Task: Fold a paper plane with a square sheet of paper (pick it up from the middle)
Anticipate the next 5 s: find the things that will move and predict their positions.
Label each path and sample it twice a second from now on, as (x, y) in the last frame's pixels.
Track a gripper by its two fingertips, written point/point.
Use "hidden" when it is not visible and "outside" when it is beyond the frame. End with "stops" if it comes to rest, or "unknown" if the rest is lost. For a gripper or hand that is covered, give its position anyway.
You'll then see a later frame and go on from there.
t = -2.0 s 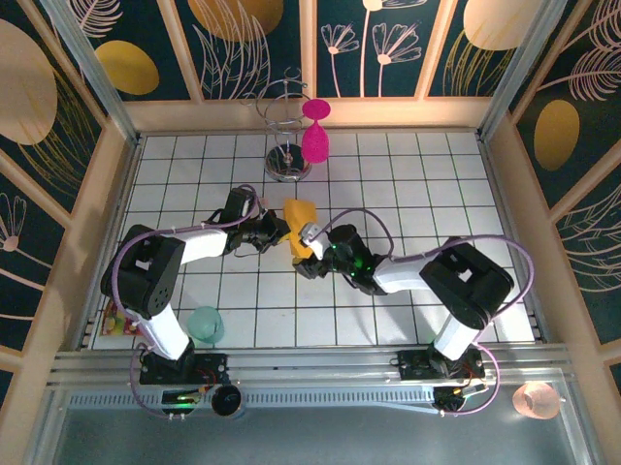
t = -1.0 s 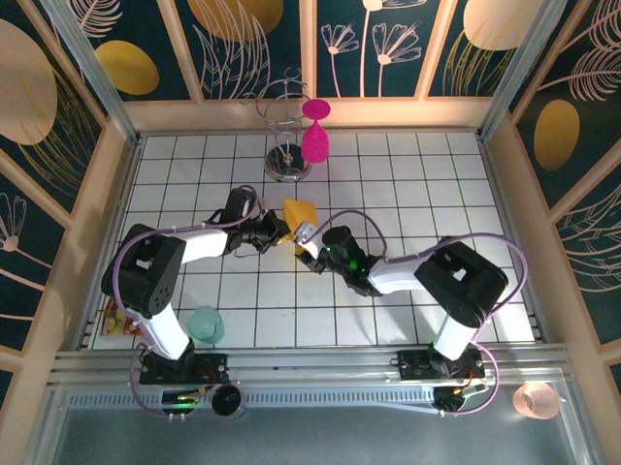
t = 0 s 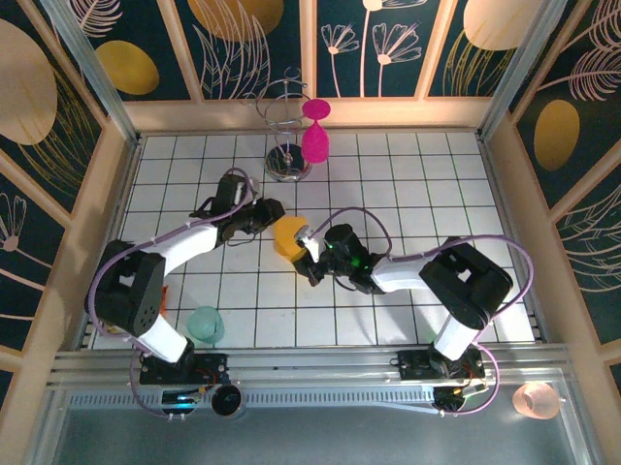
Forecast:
robot's left gripper: (277, 217)/(283, 212) (289, 231)/(292, 230) (289, 232)/(290, 232) (290, 232)/(291, 232) (290, 232)/(291, 232) (290, 232)/(291, 232) (290, 232)/(291, 231) (280, 223)/(285, 221) (289, 247)/(292, 245) (291, 251)/(293, 249) (288, 255)/(290, 254)
robot's right gripper: (292, 261)/(292, 260) (293, 263)/(293, 263) (298, 259)/(298, 259) (304, 255)/(304, 254) stops

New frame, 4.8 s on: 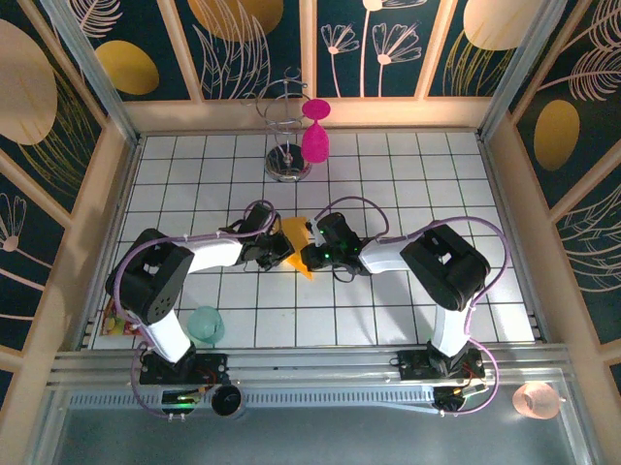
robot's left gripper: (289, 254)/(291, 253) (288, 256)/(290, 254) (289, 254)/(290, 254) (291, 251)/(292, 250) (291, 251)/(292, 250) (291, 251)/(293, 250) (291, 251)/(292, 250) (291, 251)/(292, 250) (291, 251)/(292, 250) (291, 251)/(292, 250) (293, 240)/(295, 239)
robot's right gripper: (303, 255)/(303, 255) (303, 255)/(303, 255) (304, 240)/(315, 238) (306, 240)/(312, 240) (298, 256)/(299, 256) (300, 260)/(302, 260) (302, 263)/(303, 263) (304, 266)/(305, 266) (317, 274)/(318, 274) (309, 260)/(309, 260) (309, 263)/(309, 263)

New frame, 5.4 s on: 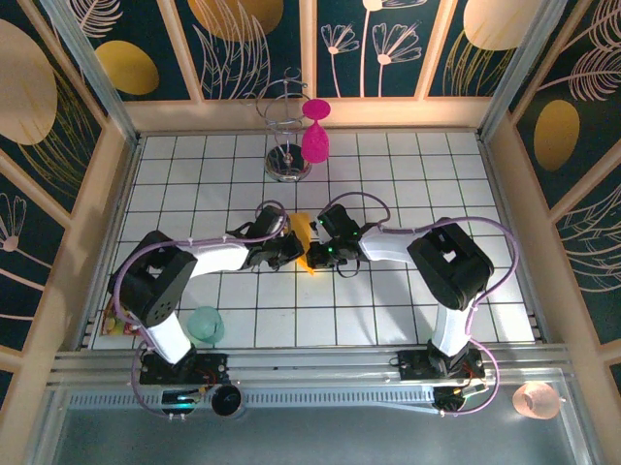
robot's left gripper: (299, 252)/(301, 251) (297, 255)/(298, 255) (297, 255)/(298, 255) (300, 251)/(301, 251) (288, 251)/(289, 250) (268, 245)/(270, 244) (299, 235)/(301, 234) (293, 244)/(294, 244) (266, 235)/(267, 234) (271, 232)/(277, 228) (282, 241)/(288, 235)
robot's right gripper: (309, 262)/(309, 262) (307, 256)/(307, 256) (308, 265)/(308, 265) (307, 264)/(307, 264) (307, 263)/(307, 263) (308, 263)/(308, 263) (308, 263)/(308, 263) (308, 264)/(308, 264) (308, 262)/(308, 262) (308, 238)/(313, 240) (306, 238)/(310, 240)

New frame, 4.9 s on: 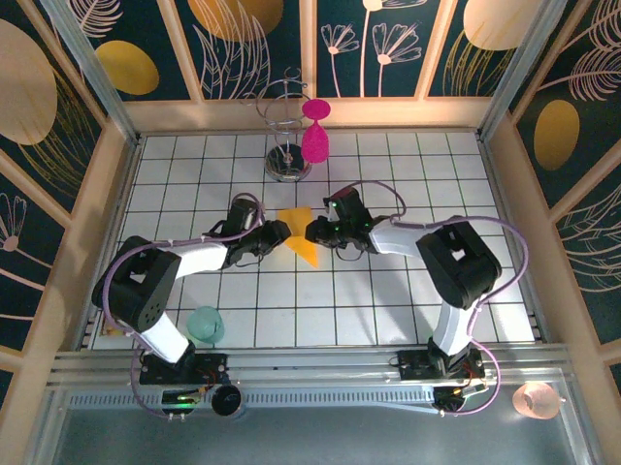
robot's left gripper: (282, 238)/(289, 233) (282, 246)/(287, 241) (285, 243)/(288, 239) (289, 238)/(292, 235) (290, 231)/(290, 231) (285, 229)/(285, 229) (283, 227)/(283, 227) (284, 226)/(284, 226) (283, 228)/(284, 226) (265, 212)/(276, 203) (280, 230)/(289, 222)
robot's right gripper: (306, 235)/(310, 236) (308, 243)/(311, 245) (308, 244)/(311, 245) (308, 244)/(311, 245) (307, 243)/(311, 245) (309, 226)/(319, 226) (289, 245)/(300, 241) (292, 247)/(302, 243) (296, 246)/(299, 245) (306, 251)/(307, 251) (306, 249)/(306, 249)

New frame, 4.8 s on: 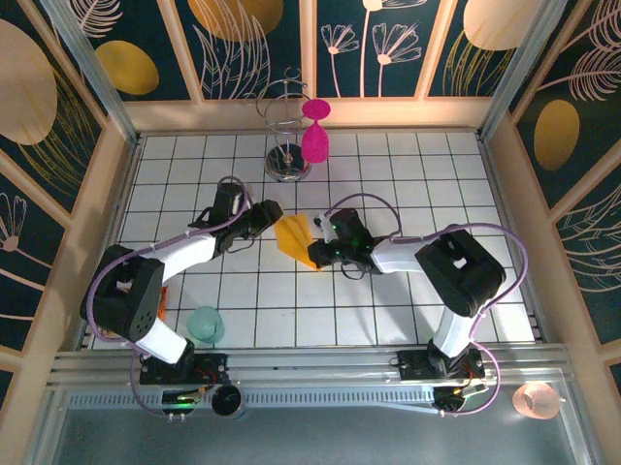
robot's left gripper: (270, 220)/(280, 212) (287, 236)/(295, 229) (285, 239)/(293, 231) (284, 238)/(292, 231) (289, 239)/(295, 234) (298, 239)/(300, 237) stops

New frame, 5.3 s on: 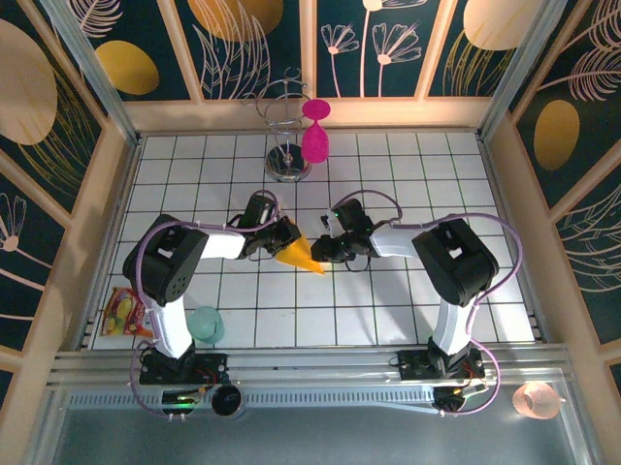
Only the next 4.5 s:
robot's right gripper: (312, 257)/(317, 257) (312, 257)/(317, 257) (312, 254)/(318, 255) (302, 243)/(304, 244) (301, 253)/(302, 253) (304, 258)/(304, 258) (311, 263)/(312, 263) (316, 267)/(317, 267) (324, 273)/(324, 273) (320, 255)/(320, 255)

